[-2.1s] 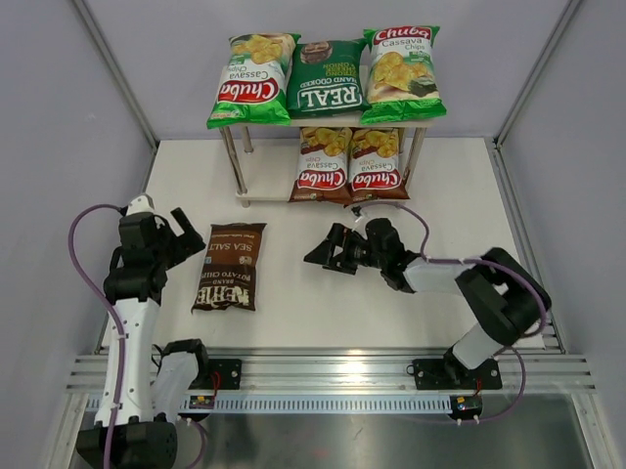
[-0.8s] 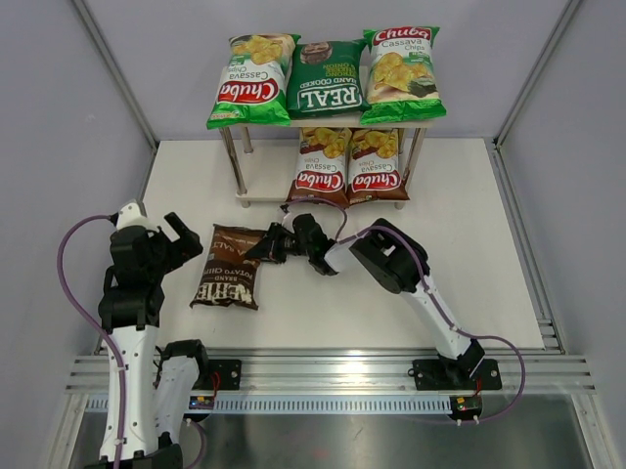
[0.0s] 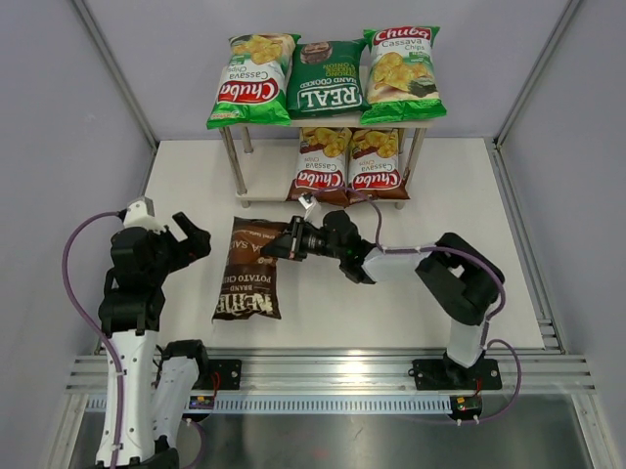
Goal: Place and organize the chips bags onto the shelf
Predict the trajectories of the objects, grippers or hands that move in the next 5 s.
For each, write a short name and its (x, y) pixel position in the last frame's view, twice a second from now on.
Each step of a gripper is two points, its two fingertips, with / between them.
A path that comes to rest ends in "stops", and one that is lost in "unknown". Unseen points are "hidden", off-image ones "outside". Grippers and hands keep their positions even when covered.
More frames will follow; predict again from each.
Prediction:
dark brown Kettle sea salt chips bag: (250, 269) (301, 226) (341, 194) (352, 194) (349, 199) (334, 206) (308, 231) (294, 211) (281, 185) (273, 164) (269, 149)
robot's left gripper: (176, 247)/(208, 233) (226, 227)/(244, 226) (289, 225)/(292, 226) (306, 218)/(308, 217) (319, 211)/(317, 212) (312, 212)/(313, 212) (294, 230)/(294, 230) (267, 213)/(267, 213) (266, 188)/(266, 188) (265, 165)/(265, 165) (263, 143)/(264, 143)
robot's right gripper: (262, 250)/(262, 250) (315, 213)/(315, 213) (361, 190)/(361, 190) (378, 191)/(378, 191) (372, 198)/(372, 198) (375, 211)/(382, 207) (408, 221)/(419, 219) (399, 229)/(415, 229) (399, 232)/(416, 232) (390, 235)/(409, 234) (383, 237)/(401, 235)

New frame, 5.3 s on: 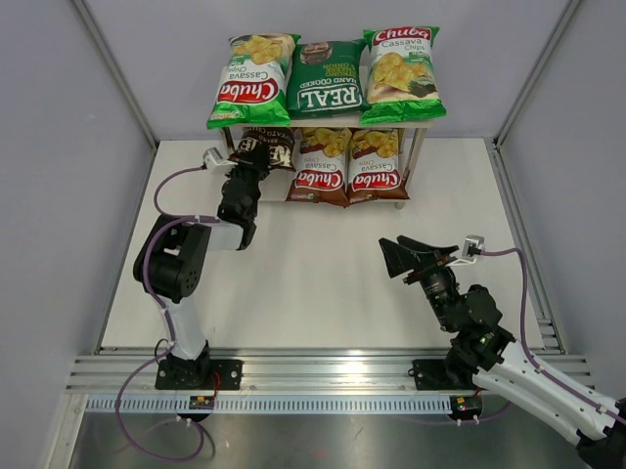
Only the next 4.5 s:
dark brown Kettle sea salt chips bag: (267, 140) (269, 152) (271, 162) (270, 164) stops
robot's left gripper: (263, 143)/(264, 143) (270, 153)/(270, 153) (267, 171)/(269, 169) (263, 169)/(264, 167) (266, 177)/(268, 175) (263, 190)/(272, 179) (252, 199)/(271, 178) (225, 208)/(248, 187) (191, 237)/(223, 221) (156, 249)/(195, 239)
robot's right gripper: (381, 239)/(398, 236) (384, 240)/(399, 236) (386, 241)/(401, 238) (386, 242)/(401, 239) (389, 243)/(403, 240) (387, 245)/(403, 242) (377, 242)/(397, 241) (358, 241)/(388, 239) (380, 233)/(416, 232) (416, 238)/(456, 238)

